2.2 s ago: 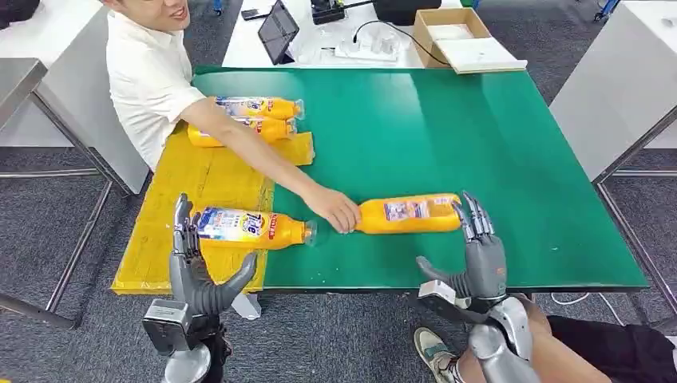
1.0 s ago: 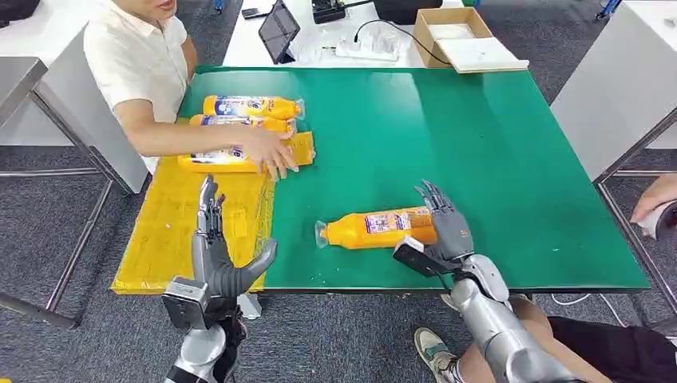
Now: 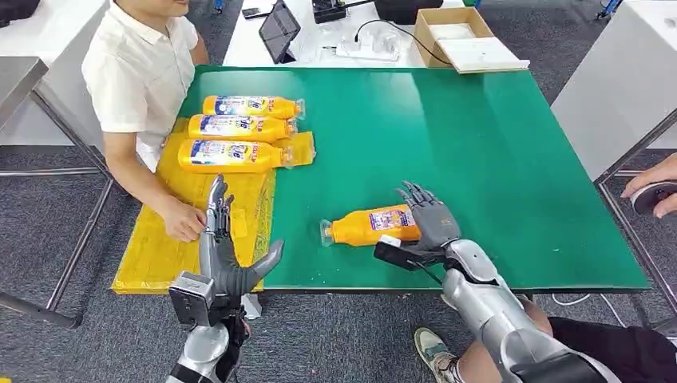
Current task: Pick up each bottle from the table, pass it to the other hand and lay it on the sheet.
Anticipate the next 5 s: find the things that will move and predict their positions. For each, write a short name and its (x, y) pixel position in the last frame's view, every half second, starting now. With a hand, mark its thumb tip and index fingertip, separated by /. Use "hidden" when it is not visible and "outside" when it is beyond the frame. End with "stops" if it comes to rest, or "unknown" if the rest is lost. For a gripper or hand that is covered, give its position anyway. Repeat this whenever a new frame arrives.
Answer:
orange detergent bottle: (387, 224) (387, 223) (390, 219) (392, 217) (349, 204) (318, 206) (256, 248) (251, 250) (249, 256) (249, 254) (254, 234)
left robot hand: (280, 242)/(221, 177) (279, 245)/(221, 180) (278, 247)/(222, 182) (275, 246)/(220, 184) (267, 255)/(230, 206) (284, 278)/(250, 211) (293, 280)/(257, 207) (287, 273)/(258, 206) (279, 276)/(254, 223) (277, 274)/(254, 226) (268, 255)/(252, 209)
right robot hand: (389, 244)/(399, 190) (389, 242)/(397, 197) (399, 237)/(406, 200) (402, 236)/(410, 200) (367, 237)/(374, 189) (333, 242)/(348, 188) (288, 284)/(286, 223) (282, 291)/(275, 229) (277, 297)/(259, 230) (269, 303)/(262, 229) (274, 305)/(268, 227)
human hand on the left: (205, 220)/(202, 234) (206, 220)/(203, 233) (207, 219)/(204, 231) (206, 218)/(203, 231) (206, 220)/(201, 227) (157, 225)/(151, 234) (186, 211)/(180, 225) (187, 210)/(178, 224) (176, 200)/(169, 211) (189, 201)/(184, 211) (177, 204)/(171, 213)

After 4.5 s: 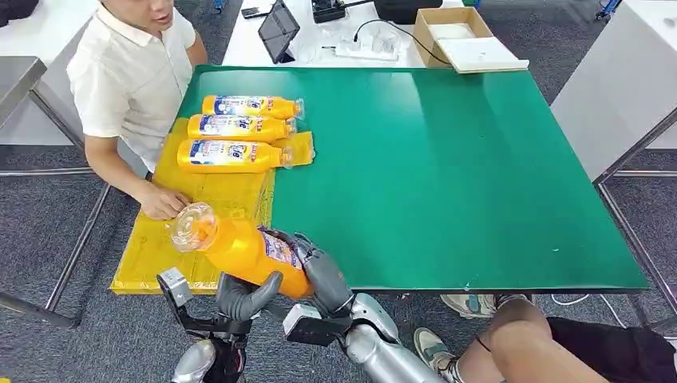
orange detergent bottle: (249, 254) (254, 234) (258, 215) (261, 197) (254, 193) (235, 198) (237, 213) (237, 216) (240, 220) stops
left robot hand: (277, 274)/(254, 226) (268, 255)/(252, 209) (259, 235)/(251, 191) (252, 218)/(248, 179) (251, 214)/(238, 176) (246, 218)/(234, 175) (244, 230)/(242, 191) (245, 236)/(250, 192) (254, 245)/(263, 192) (264, 233)/(259, 172) (246, 222)/(219, 157)
right robot hand: (269, 303)/(262, 229) (274, 305)/(268, 227) (279, 307)/(273, 225) (284, 308)/(278, 222) (288, 312)/(285, 229) (293, 309)/(291, 227) (298, 308)/(295, 226) (303, 302)/(296, 220) (309, 296)/(302, 218) (310, 298)/(303, 223) (315, 310)/(321, 225)
human hand on the left: (189, 201)/(184, 211) (177, 204)/(171, 213) (164, 207)/(158, 215) (159, 202)/(152, 211) (160, 204)/(153, 212) (154, 203)/(147, 212) (151, 206)/(145, 215) (144, 207)/(140, 218) (151, 190)/(145, 201) (116, 137)/(128, 130) (102, 92)/(125, 90)

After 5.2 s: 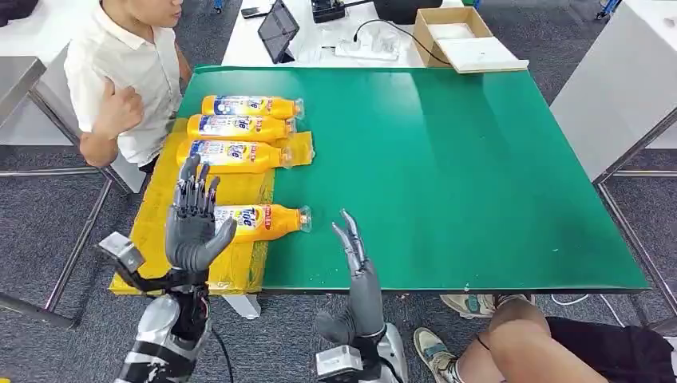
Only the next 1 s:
left robot hand: (232, 221)/(196, 157) (236, 260)/(184, 194) (253, 265)/(198, 200)
right robot hand: (318, 316)/(333, 223) (386, 276)/(457, 217) (393, 260)/(472, 219)
human hand on the left: (109, 81)/(132, 92) (184, 52)/(195, 49) (257, 49)/(262, 41)

